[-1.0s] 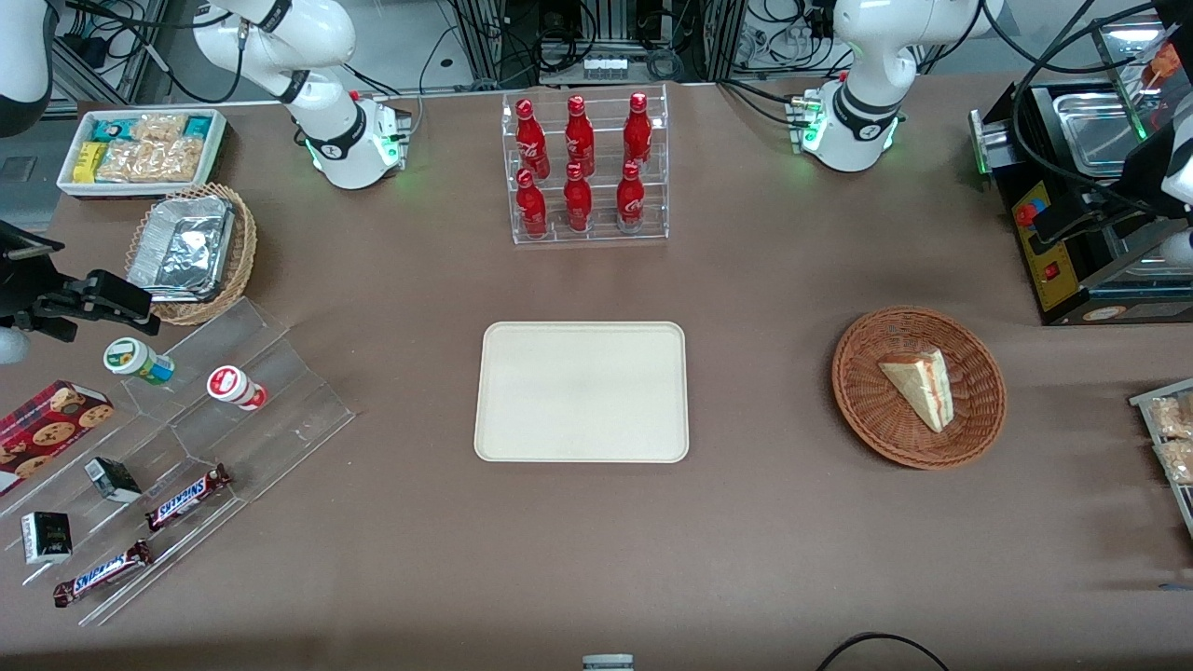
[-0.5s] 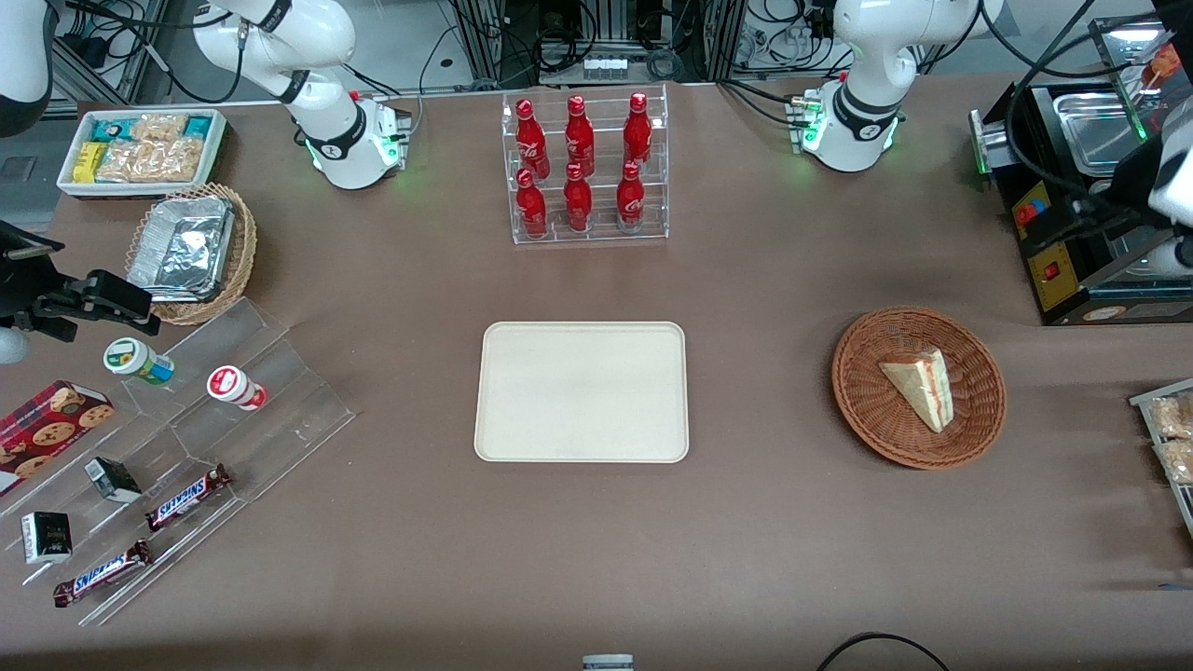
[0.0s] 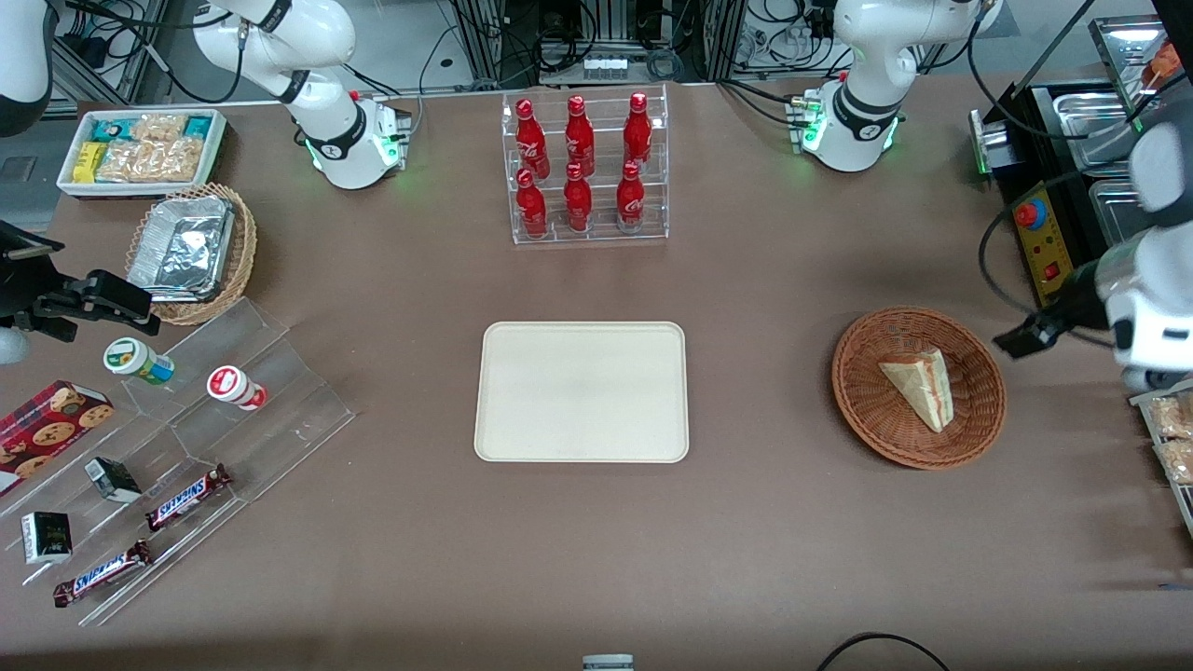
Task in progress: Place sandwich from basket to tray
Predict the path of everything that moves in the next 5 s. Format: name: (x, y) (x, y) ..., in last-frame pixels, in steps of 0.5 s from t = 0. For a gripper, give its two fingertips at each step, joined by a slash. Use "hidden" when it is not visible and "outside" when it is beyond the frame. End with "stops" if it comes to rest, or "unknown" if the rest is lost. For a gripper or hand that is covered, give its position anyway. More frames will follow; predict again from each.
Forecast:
wrapped triangular sandwich: (923, 386) (923, 386) (923, 386) (924, 387) (918, 383) (876, 372) (774, 372) (678, 391) (644, 398) stops
gripper: (1001, 342)/(1049, 300) (956, 389)/(990, 346) (926, 385)/(958, 347) (910, 379)/(938, 346) (918, 373)/(930, 361) (878, 340)/(886, 335) (751, 332)/(760, 328) (658, 363)/(666, 360) (636, 371)/(643, 368) (629, 382)/(648, 376) (621, 378)/(671, 360)

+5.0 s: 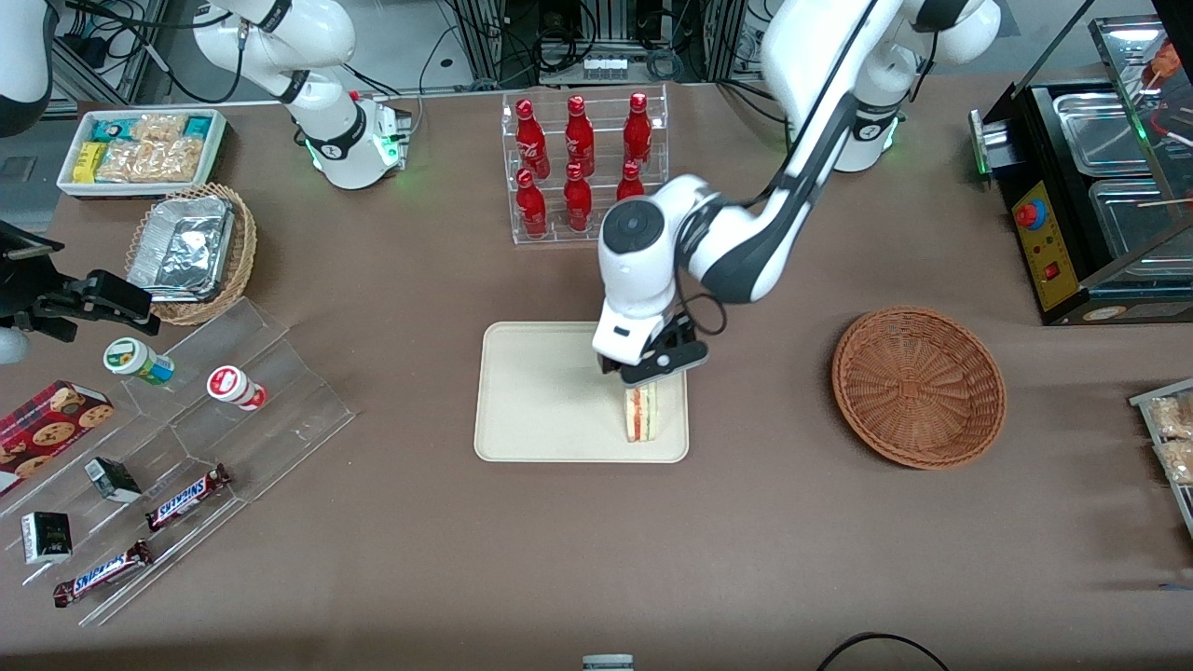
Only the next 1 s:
gripper: (626, 375)/(676, 356) (731, 370)/(785, 337) (847, 333)/(909, 305)

